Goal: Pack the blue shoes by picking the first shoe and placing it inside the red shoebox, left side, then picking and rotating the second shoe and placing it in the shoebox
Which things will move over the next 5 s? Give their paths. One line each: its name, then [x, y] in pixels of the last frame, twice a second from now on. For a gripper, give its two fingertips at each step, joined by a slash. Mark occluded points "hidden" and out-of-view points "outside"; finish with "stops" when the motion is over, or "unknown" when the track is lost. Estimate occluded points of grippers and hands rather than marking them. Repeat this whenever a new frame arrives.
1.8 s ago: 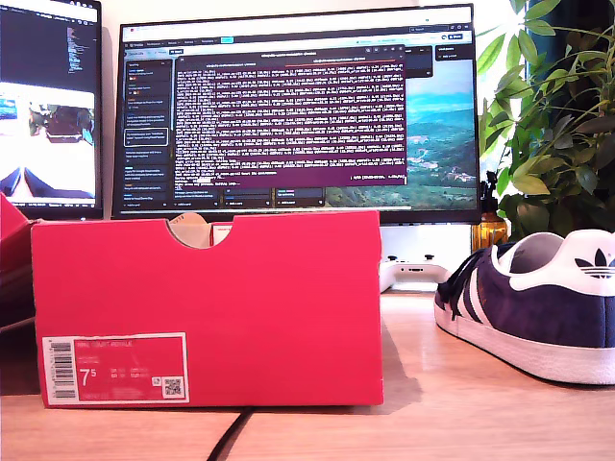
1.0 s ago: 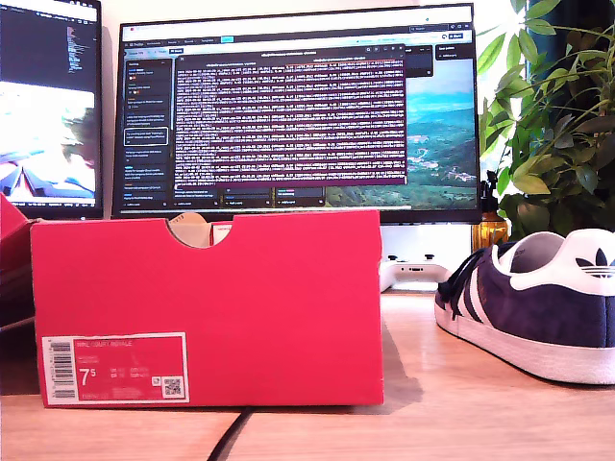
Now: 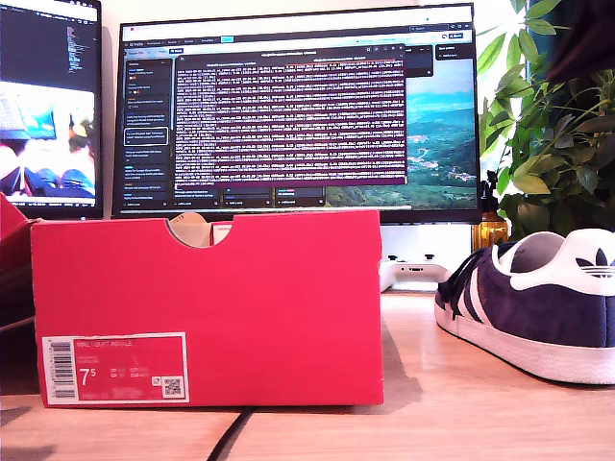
blue sneaker with white stripes: [536, 305] [536, 305] [536, 305] [535, 305] [533, 303] [506, 237] [448, 181] [344, 167] [251, 168] [202, 227] [179, 283]
left gripper: outside [46, 296]/[50, 277] [45, 302]/[50, 288] [43, 303]/[48, 293] stops
right gripper: [546, 79]/[555, 83] [524, 181]/[543, 182] [499, 208]/[531, 217] [485, 256]/[517, 257] [475, 310]/[502, 298] [459, 245]/[475, 240] [402, 173]/[417, 175] [303, 157]/[320, 159] [217, 156]/[234, 158] [181, 216]/[196, 219] [159, 240]/[181, 252]

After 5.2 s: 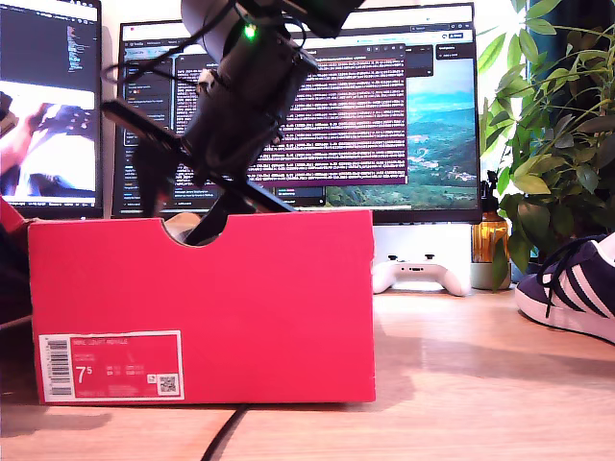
blue sneaker with white stripes: [588, 290] [588, 290] [588, 290] [588, 290] [588, 290] [588, 290] [588, 290] [583, 285] [576, 279] [531, 207] [460, 92]
right gripper: [149, 229]/[180, 248] [208, 134]/[253, 163] [364, 168]/[415, 177] [482, 182]/[530, 174] [559, 159]/[601, 145] [607, 188]/[613, 170] [613, 235]/[613, 220] [613, 248]/[613, 237] [613, 253]/[613, 246] [574, 192]/[578, 189] [507, 87]/[517, 89]

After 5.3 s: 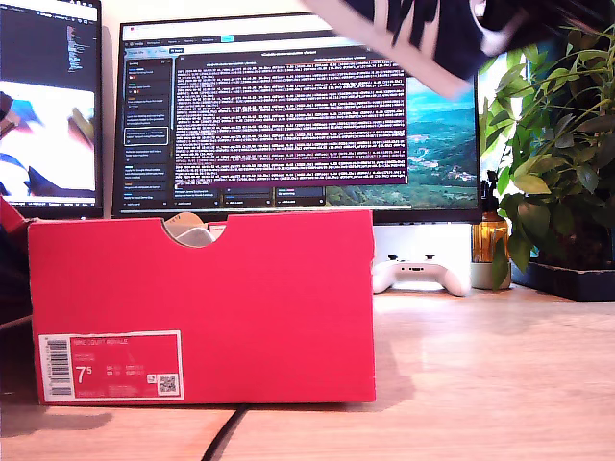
blue sneaker with white stripes: [418, 23] [338, 44] [313, 138] [312, 200] [307, 257] hidden hidden hidden hidden hidden hidden
left gripper: [42, 303]/[46, 296] [42, 303]/[46, 296] [42, 303]/[46, 296] [42, 303]/[46, 296] [42, 303]/[46, 296] [42, 303]/[46, 296] [42, 303]/[46, 296] [42, 303]/[46, 296] [42, 303]/[46, 296] [38, 303]/[48, 280] outside
right gripper: [466, 24]/[480, 29] [374, 36]/[388, 41] [325, 94]/[338, 99] [315, 161]/[327, 166] [307, 211]/[322, 218] [299, 209]/[319, 207] [309, 155]/[328, 149] [418, 109]/[427, 105] [459, 120]/[467, 119] [483, 99]/[490, 99] [512, 101]/[519, 101]

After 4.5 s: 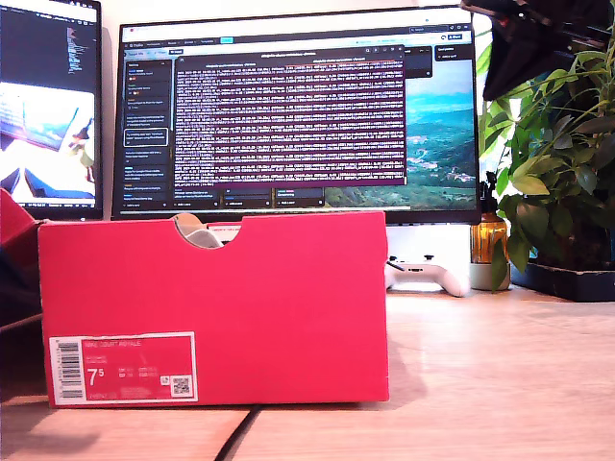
right gripper: [483, 99]/[490, 99] [512, 101]/[519, 101] [563, 119]/[570, 119] outside outside outside outside outside outside outside outside

